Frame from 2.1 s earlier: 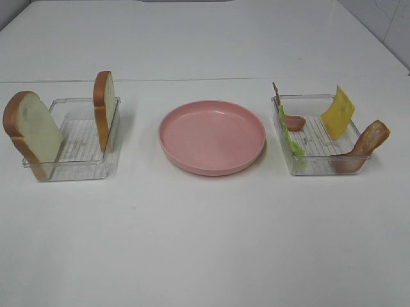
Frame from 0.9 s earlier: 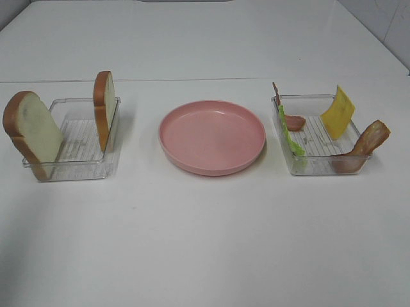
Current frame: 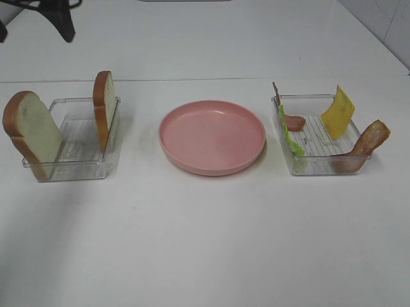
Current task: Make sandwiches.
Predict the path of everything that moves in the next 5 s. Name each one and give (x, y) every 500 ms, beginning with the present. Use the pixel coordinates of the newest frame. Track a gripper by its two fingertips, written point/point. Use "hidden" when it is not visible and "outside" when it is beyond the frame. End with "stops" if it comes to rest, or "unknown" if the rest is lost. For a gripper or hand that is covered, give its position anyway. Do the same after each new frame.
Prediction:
bread slice: (104, 112) (104, 112) (104, 112) (104, 112) (107, 110) (133, 91) (159, 71) (199, 79) (227, 106) (229, 122) (230, 122)
left gripper: (3, 42)/(69, 42) (54, 87)/(115, 90) (76, 100)/(131, 102) (82, 112)/(127, 115) (95, 104)/(111, 109) (118, 86)/(137, 90) (141, 68)/(162, 71) (179, 76)/(201, 77) (211, 104)/(229, 104) (214, 120)/(231, 119) (214, 120)/(232, 119)

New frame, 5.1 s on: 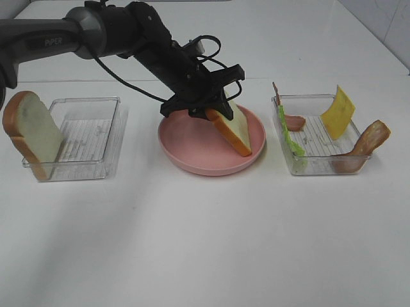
bread slice: (230, 122) (221, 130) (209, 134) stops
left gripper: (215, 120)/(232, 120) (196, 128)/(233, 118) (145, 101)/(191, 104) (58, 52)/(119, 59) outside outside outside outside outside outside outside

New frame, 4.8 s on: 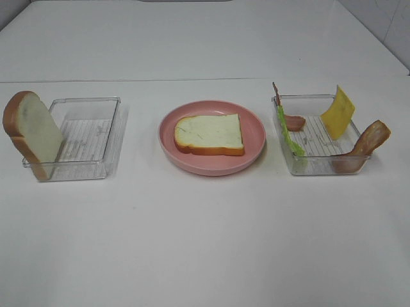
green lettuce leaf: (290, 136) (290, 136) (290, 136) (290, 136) (291, 136) (293, 137) (283, 122) (255, 84) (228, 45) (186, 92) (185, 121)
right gripper: outside (321, 89)/(395, 92) (294, 107)/(359, 106) (267, 126)/(322, 120) (269, 130)/(307, 125) (278, 131)/(298, 128) (274, 115)/(283, 114) (253, 76)/(259, 75) (231, 36)/(234, 36) (185, 85)/(188, 86) (185, 115)/(188, 115)

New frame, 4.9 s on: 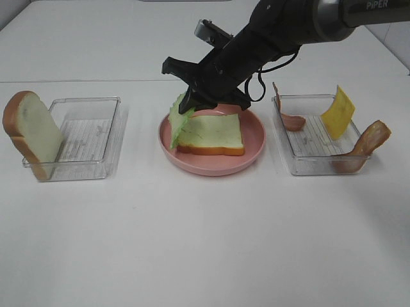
green lettuce leaf: (182, 120) (197, 124) (200, 129) (207, 134) stops
right gripper: (180, 113)/(184, 114) (203, 120)/(207, 120) (208, 122)/(211, 121) (193, 126)/(235, 127) (195, 98)/(243, 99) (232, 64)/(282, 60) (243, 77)/(291, 74) (249, 93)/(293, 92) (249, 97)/(290, 97) (247, 101)/(286, 102) (249, 104)/(283, 104)

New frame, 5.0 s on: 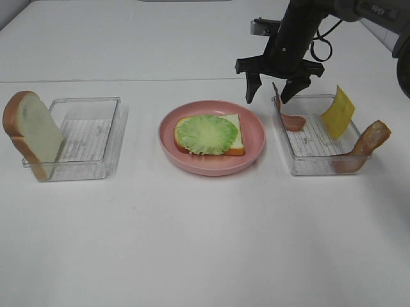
bacon strip: (286, 114) (285, 114) (286, 114) (286, 114) (274, 75) (229, 51) (170, 75) (156, 98) (171, 104) (186, 111) (199, 117)
right gripper: (249, 104)/(283, 104) (259, 104)/(277, 104) (265, 95)/(272, 95) (267, 94)/(271, 93) (269, 53)/(273, 52) (227, 21)/(231, 22) (168, 44)/(172, 45) (153, 71)/(157, 71) (165, 78)/(169, 78) (183, 83)/(187, 83) (205, 89)/(209, 88)

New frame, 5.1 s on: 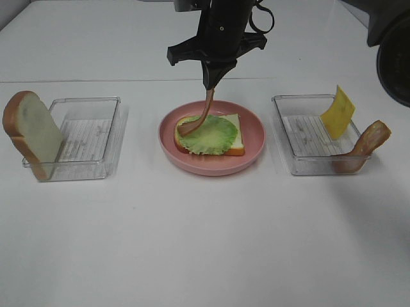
bacon strip: (200, 118) (204, 124) (214, 133) stops
bacon strip: (361, 149) (361, 149) (361, 149) (361, 149) (361, 149) (361, 149) (361, 149) (361, 149) (365, 137) (370, 122) (374, 107)
right gripper: (208, 90)/(211, 90) (209, 98)/(218, 96) (197, 95)/(245, 81) (232, 26)/(288, 22) (311, 63)/(370, 64) (346, 104)/(404, 107) (346, 127)/(399, 131) (349, 138)/(391, 141) (357, 127)/(387, 129) (368, 110)/(385, 112) (378, 93)/(382, 95)

